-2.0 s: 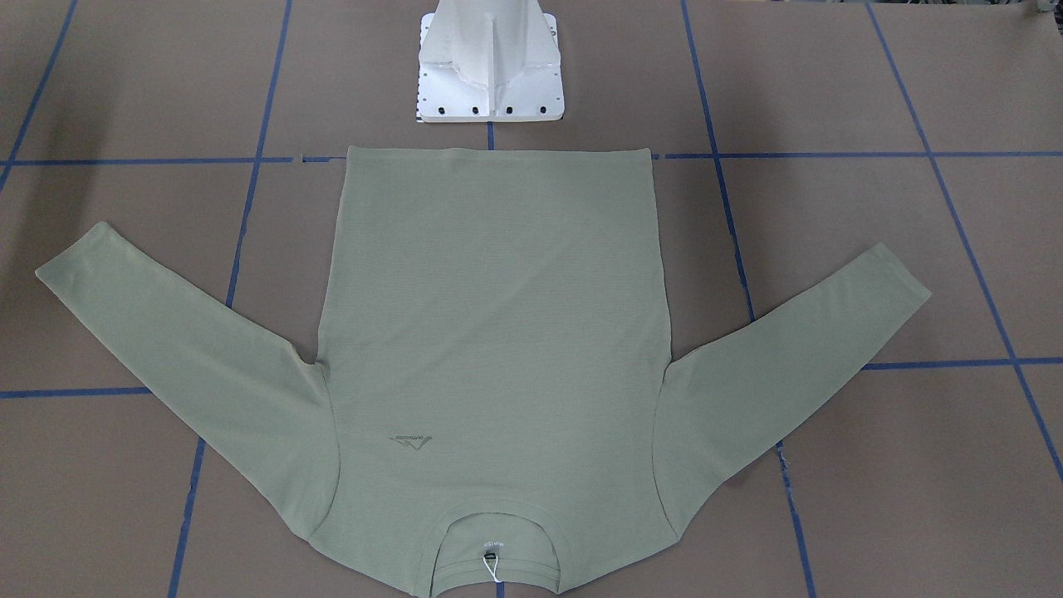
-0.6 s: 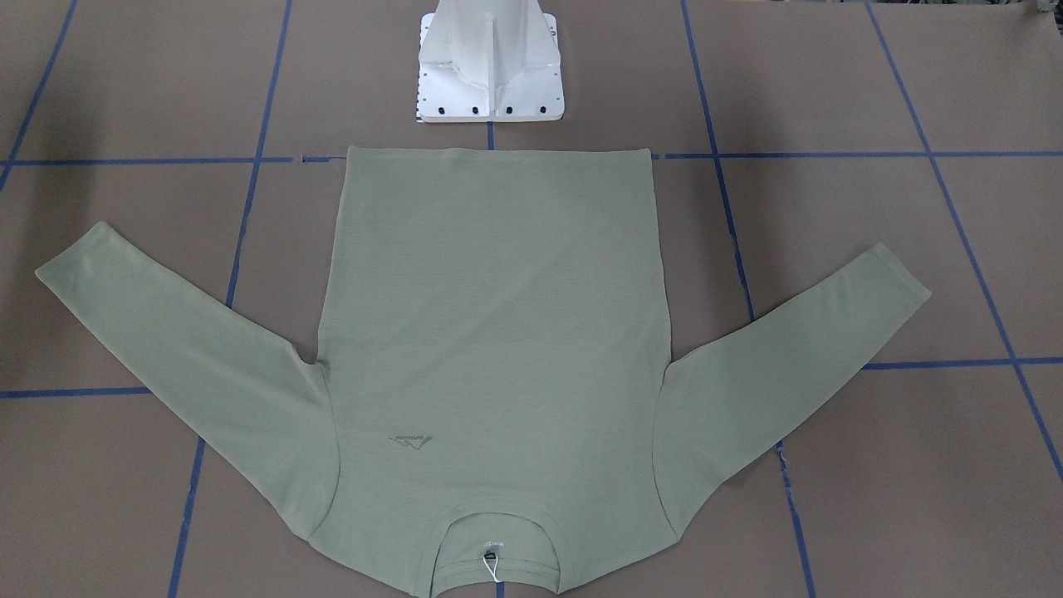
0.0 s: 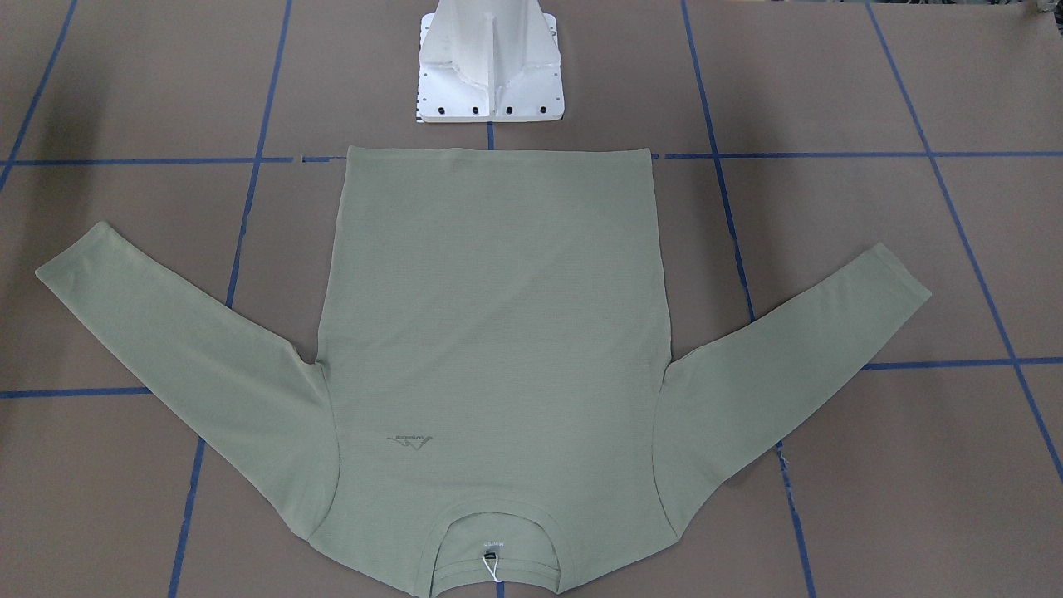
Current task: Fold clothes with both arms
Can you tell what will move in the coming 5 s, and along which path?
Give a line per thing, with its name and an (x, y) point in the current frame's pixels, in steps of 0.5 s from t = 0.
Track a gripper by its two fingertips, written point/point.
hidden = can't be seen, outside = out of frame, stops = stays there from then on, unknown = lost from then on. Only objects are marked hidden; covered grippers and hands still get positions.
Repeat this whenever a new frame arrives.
green long-sleeved shirt: (490, 369) (490, 369) (490, 369) (490, 369) (490, 369) (490, 369) (491, 369) (491, 369) (499, 370) (511, 372) (521, 371)
robot's right gripper: outside (31, 255)/outside (64, 266)/(21, 271) (63, 269)/(21, 273) (65, 270)/(25, 274) (65, 272)/(29, 276) (59, 279)/(49, 280) (67, 275)/(65, 275) (105, 251)/(103, 251) (234, 267)/(231, 266) (415, 289)/(412, 288)

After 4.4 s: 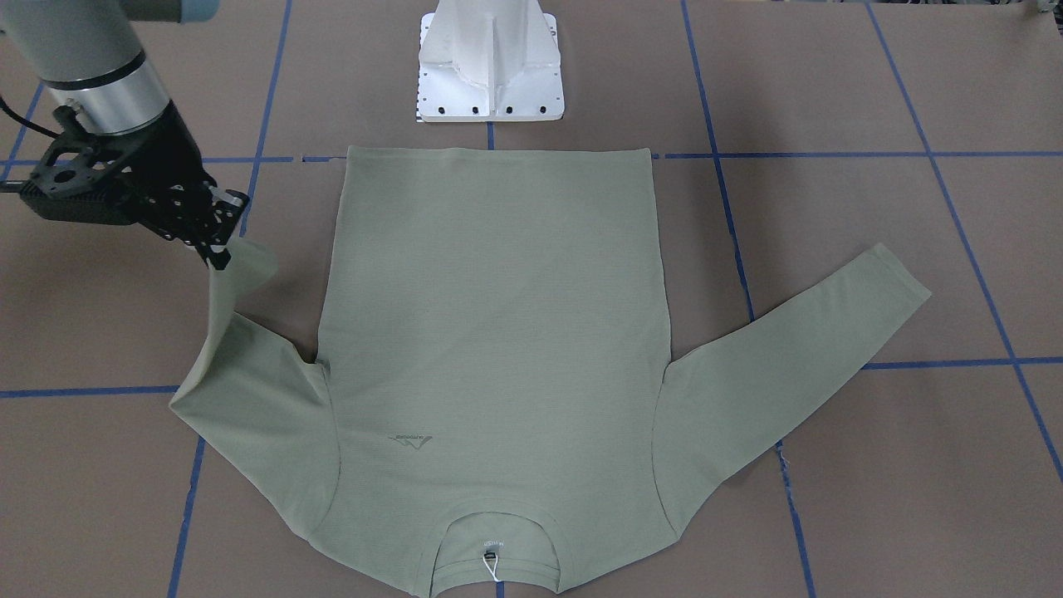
green long-sleeved shirt: (510, 372) (520, 371) (530, 371) (538, 370) stops
robot's left gripper: outside outside outside outside outside outside outside/(1002, 197) (983, 236)/(919, 211) (936, 243)/(878, 222) (920, 253)/(867, 235) (906, 261)/(863, 245)
robot's right gripper: (215, 267)/(213, 267) (388, 284)/(386, 284) (576, 327)/(574, 326) (619, 350)/(615, 349) (666, 358)/(604, 341) (627, 360)/(551, 338) (407, 363)/(324, 359) (155, 299)/(69, 314) (51, 260)/outside (43, 257)/outside (42, 257)/outside

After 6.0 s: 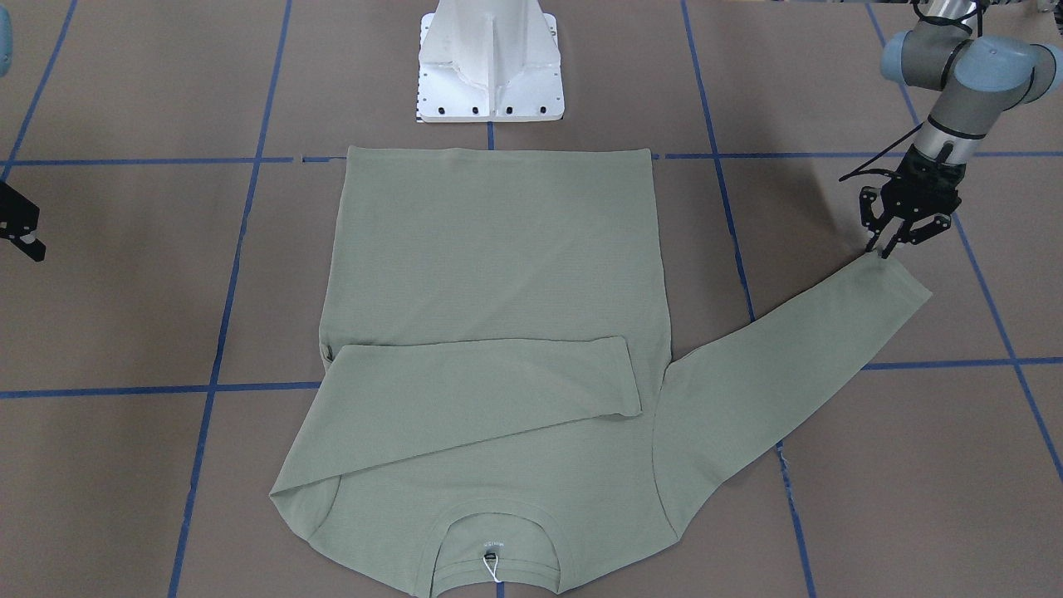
green long-sleeved shirt: (538, 370) (531, 372) (523, 374) (515, 375) (502, 375) (494, 375) stops
robot's left gripper: (885, 258)/(866, 251) (865, 255)/(864, 255) (843, 304)/(841, 303) (750, 361)/(749, 360) (555, 352)/(554, 352) (433, 303)/(431, 302) (402, 292)/(397, 288) (426, 287)/(371, 251) (536, 303)/(476, 267) (720, 343)/(657, 299) (792, 341)/(727, 294)
robot's right gripper: (41, 258)/outside (41, 258)/outside (39, 259)/outside (34, 259)/outside (33, 260)/outside (31, 260)/outside (31, 261)/outside (47, 265)/outside (197, 289)/(116, 308) (363, 329)/(289, 339) (482, 355)/(424, 355)

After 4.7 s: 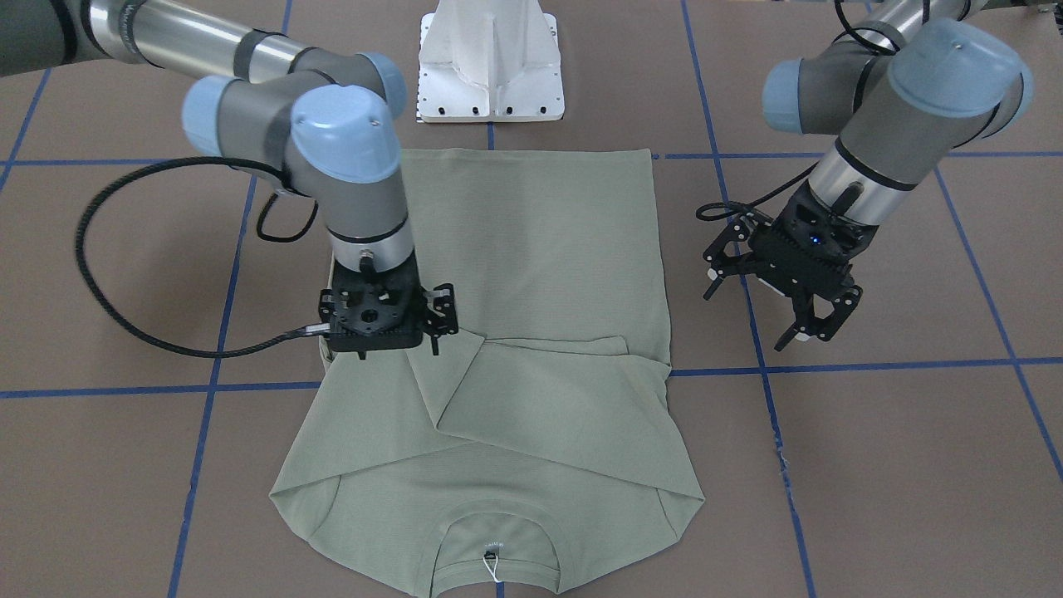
robot's left gripper: (774, 345)/(710, 299) (794, 340)/(729, 294) (795, 340)/(730, 294) (794, 341)/(730, 294) (794, 340)/(729, 294) (792, 337)/(726, 292) (790, 335)/(724, 290) (789, 334)/(723, 289) (788, 333)/(722, 288) (786, 289)/(721, 254) (742, 217)/(685, 193)
robot's right gripper: (430, 348)/(363, 353) (499, 349)/(451, 349) (495, 347)/(461, 347) (484, 348)/(460, 348) (483, 343)/(465, 343) (467, 344)/(467, 344) (385, 370)/(384, 370) (308, 408)/(306, 408) (345, 403)/(297, 410) (380, 335)/(312, 339) (381, 213)/(323, 213)

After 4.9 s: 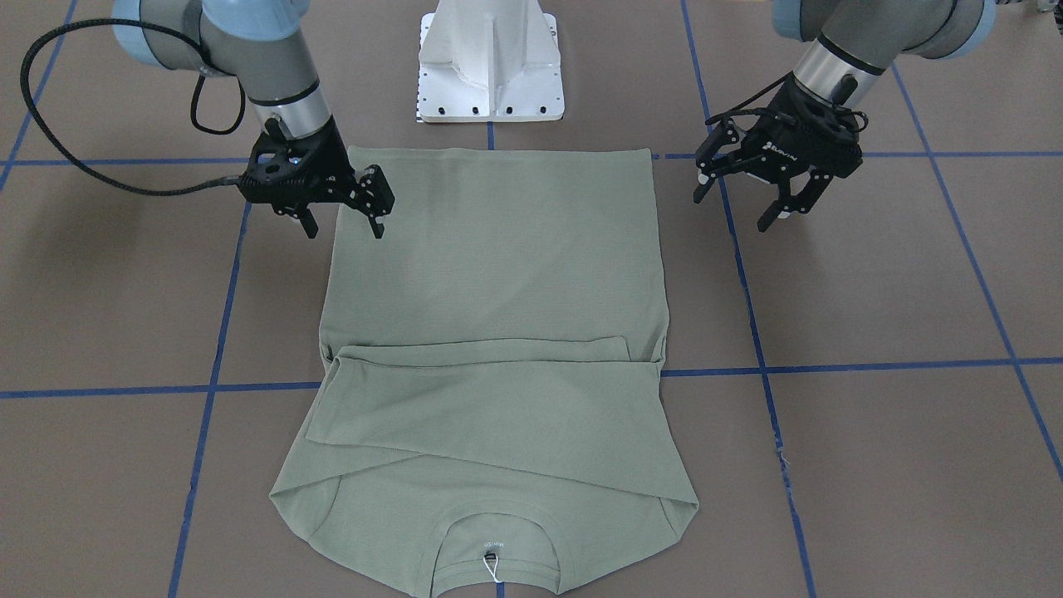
robot's left gripper: (757, 230)/(697, 203) (703, 194)/(656, 180) (659, 167)/(628, 163) (663, 156)/(633, 154) (654, 157)/(633, 156) (655, 159)/(635, 158) (647, 159)/(641, 159) (639, 153)/(638, 153) (628, 138)/(627, 138) stops
robot's right gripper: (379, 241)/(318, 241) (387, 166)/(333, 164) (384, 154)/(335, 150) (384, 154)/(335, 150) (384, 154)/(334, 150) (384, 155)/(335, 150) (384, 155)/(335, 151) (376, 154)/(330, 147) (369, 145)/(330, 136) (368, 154)/(330, 145) (370, 156)/(337, 149)

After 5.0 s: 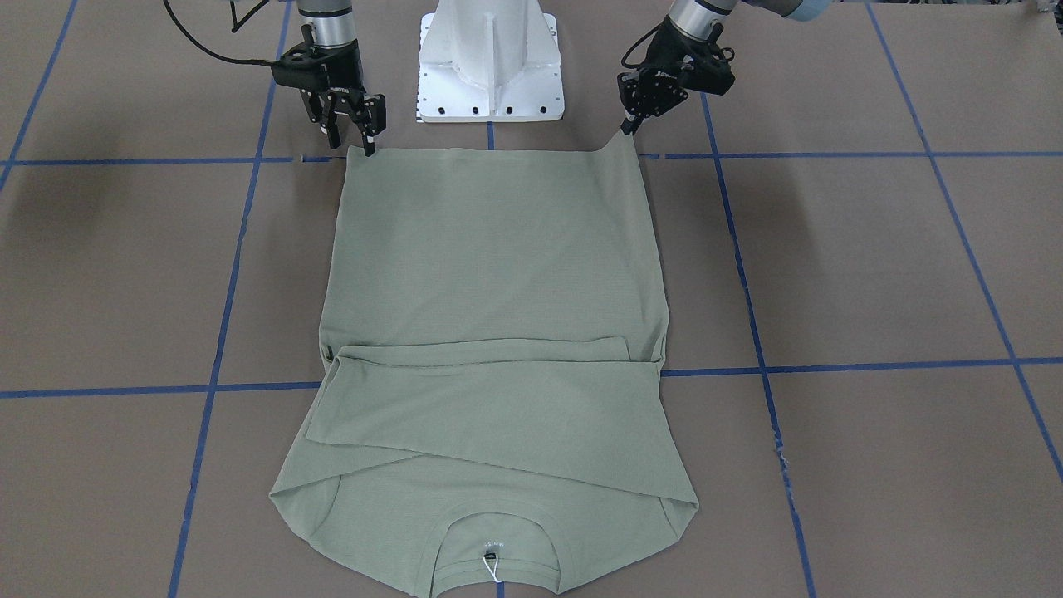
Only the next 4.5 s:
green long-sleeved shirt: (492, 374) (492, 374) (490, 354) (485, 283) (486, 261) (489, 277) (492, 300) (494, 325) (495, 336) (495, 336)
robot's left gripper: (627, 135)/(625, 135) (627, 134)/(625, 134) (625, 127)/(624, 127) (623, 28)/(621, 28) outside (668, 127)/(666, 127) (693, 253)/(691, 252) (680, 356)/(678, 356) (685, 390)/(683, 390) (688, 377)/(651, 374)
robot's right gripper: (370, 156)/(337, 149) (365, 156)/(347, 153) (356, 149)/(354, 148) (323, 55)/(322, 55) (315, 32)/(313, 32) (329, 126)/(328, 125) (322, 259)/(320, 259) (310, 367)/(308, 366) (302, 396)/(301, 396) (327, 398)/(300, 391)

